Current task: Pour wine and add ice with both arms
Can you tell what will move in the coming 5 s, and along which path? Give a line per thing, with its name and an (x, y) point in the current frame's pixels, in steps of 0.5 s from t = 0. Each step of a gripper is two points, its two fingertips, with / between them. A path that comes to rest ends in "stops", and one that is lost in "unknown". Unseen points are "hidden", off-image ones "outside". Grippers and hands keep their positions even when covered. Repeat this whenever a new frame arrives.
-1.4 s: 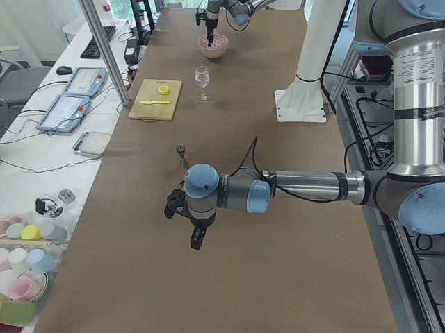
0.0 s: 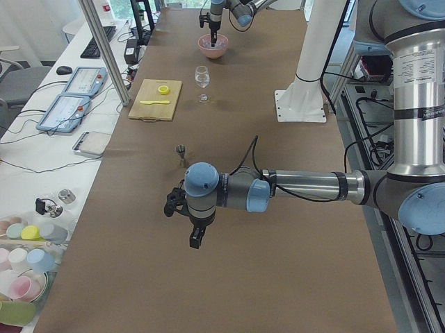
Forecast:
clear ice cube: (213, 46) (211, 43) (207, 42) (204, 48) (202, 55) (200, 61) (198, 65) (200, 66) stops
robot's right gripper: (213, 46)/(213, 43) (212, 43)/(212, 41) (205, 44)/(204, 42) (203, 52)/(203, 51) (202, 56)/(202, 55) (199, 61)/(200, 60) (198, 65)/(198, 63) (200, 67)/(200, 65) stops

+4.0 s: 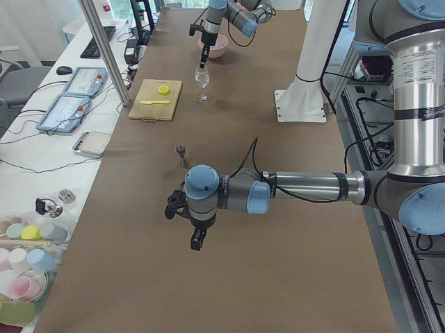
clear ice cube: (202, 68) (201, 69) (201, 69) (202, 75) (202, 82) stops
robot's left gripper: (199, 245)/(208, 221) (199, 245)/(208, 221) (199, 245)/(208, 221) (199, 245)/(208, 221) (200, 246)/(208, 222) (203, 249)/(209, 224) (203, 249)/(209, 224) (203, 249)/(209, 224) (204, 249)/(210, 224) (205, 251)/(211, 226) (206, 257)/(211, 232)
robot's right gripper: (201, 68)/(201, 66) (201, 68)/(201, 66) (200, 69)/(201, 65) (199, 67)/(201, 60) (193, 50)/(196, 45) (193, 26)/(192, 21) (206, 5)/outside (228, 7)/(226, 1) (231, 7)/(230, 1) (230, 4)/outside (230, 3)/outside

